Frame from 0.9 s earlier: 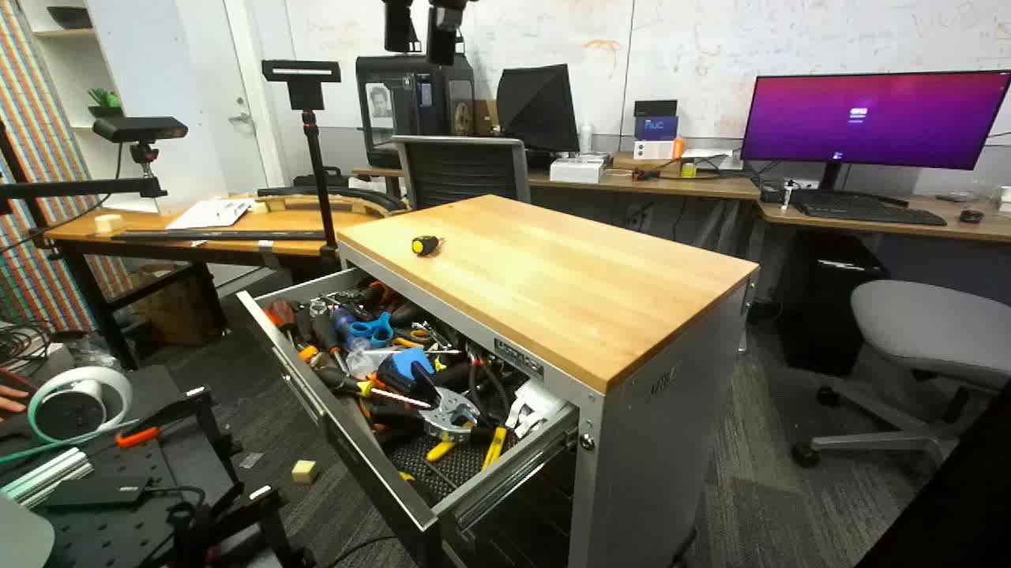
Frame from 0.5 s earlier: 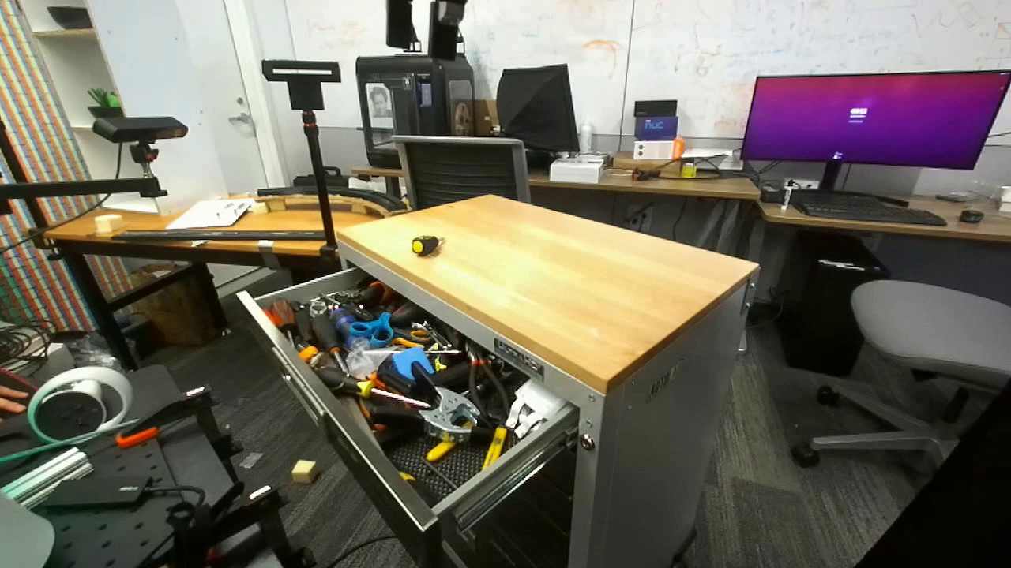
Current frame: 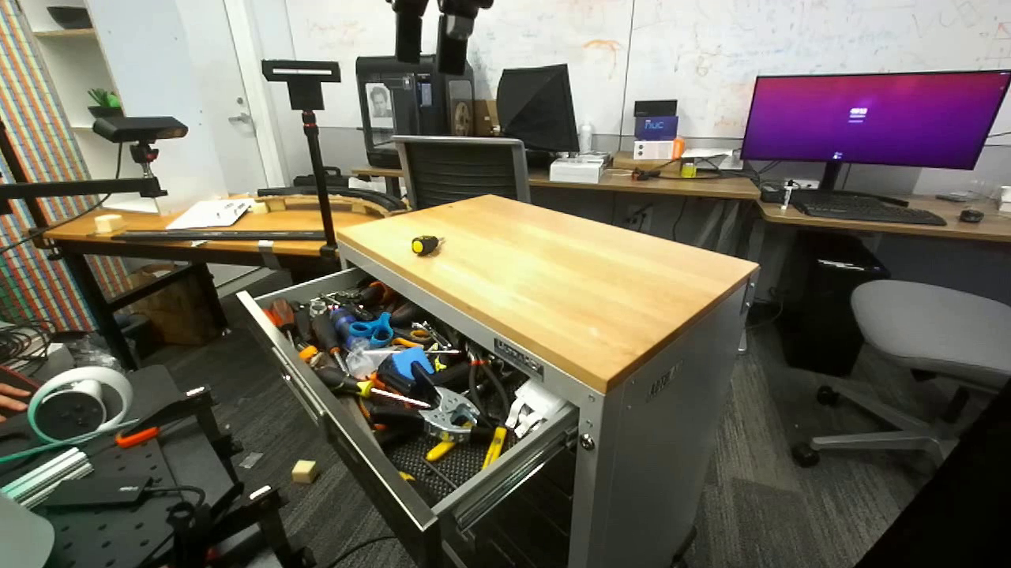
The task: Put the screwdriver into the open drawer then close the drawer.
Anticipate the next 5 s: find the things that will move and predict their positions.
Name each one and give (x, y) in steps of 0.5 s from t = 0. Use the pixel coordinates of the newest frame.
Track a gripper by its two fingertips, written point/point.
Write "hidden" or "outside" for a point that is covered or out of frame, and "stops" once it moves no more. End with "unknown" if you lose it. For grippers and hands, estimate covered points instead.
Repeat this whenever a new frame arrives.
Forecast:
stubby black and yellow screwdriver: (427, 245) (427, 245) (427, 245) (427, 245) (427, 245) (427, 245) (430, 246) (425, 253) (385, 285) (344, 318) hidden
gripper: (451, 74)/(410, 65) (422, 137)/(386, 128) (427, 141)/(392, 132) (410, 209)/(383, 198) (419, 244)/(389, 236) (437, 249)/(404, 243) (437, 253)/(417, 252) (442, 257)/(427, 257) (403, 294)/(391, 290) (359, 321)/(341, 310) (300, 372)/(285, 345)

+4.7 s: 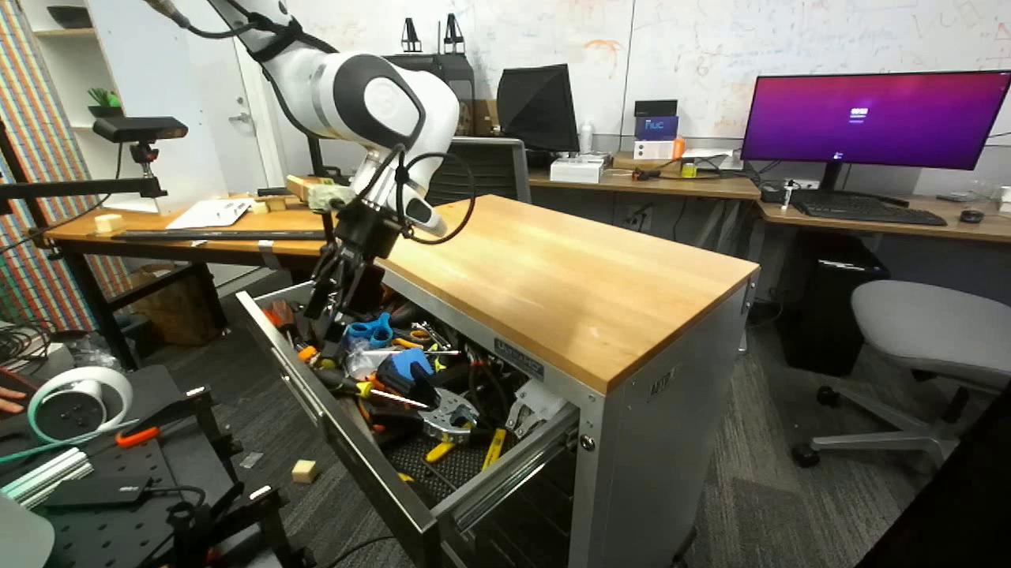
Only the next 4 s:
metal tool drawer: (404, 379) (404, 379) (404, 379) (416, 375) (445, 362) (479, 347) (501, 337) (510, 332) (510, 331)
gripper: (332, 341)/(313, 321) (285, 388)/(274, 365) (278, 401)/(275, 394) (293, 416)/(293, 416) (347, 393)/(347, 393) (398, 368)/(397, 368) (422, 345)/(422, 345) (432, 323)/(431, 323) (410, 361)/(394, 360)

